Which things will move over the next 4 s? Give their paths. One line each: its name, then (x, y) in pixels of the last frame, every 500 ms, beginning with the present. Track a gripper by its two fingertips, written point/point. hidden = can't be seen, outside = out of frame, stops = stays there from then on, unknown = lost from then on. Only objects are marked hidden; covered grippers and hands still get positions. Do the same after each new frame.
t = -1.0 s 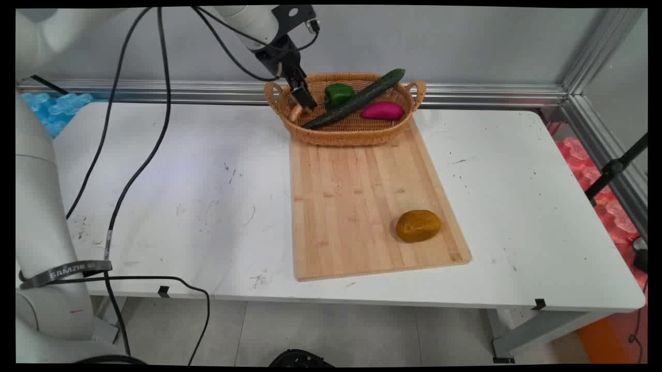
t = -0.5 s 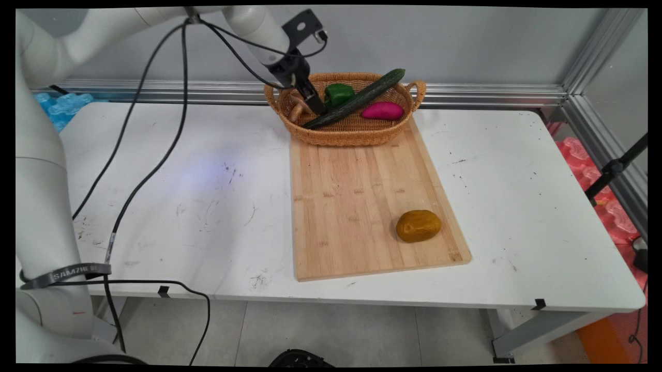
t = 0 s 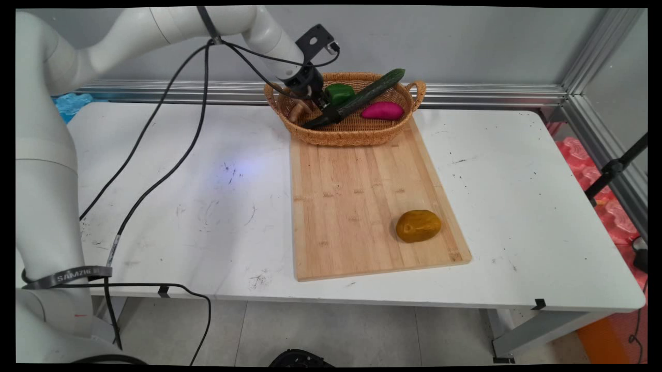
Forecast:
long dark green cucumber: (359, 100) (360, 100) (363, 97) (372, 87) (396, 71) (418, 84) (411, 123) (395, 155) (385, 168)
black robot gripper: (339, 122)/(330, 106) (341, 122)/(333, 108) (345, 118)/(339, 106) (354, 106)/(348, 96) (375, 92)/(370, 81) (395, 106)/(388, 93) (385, 145)/(380, 130) (368, 176)/(364, 162) (358, 188)/(354, 174)

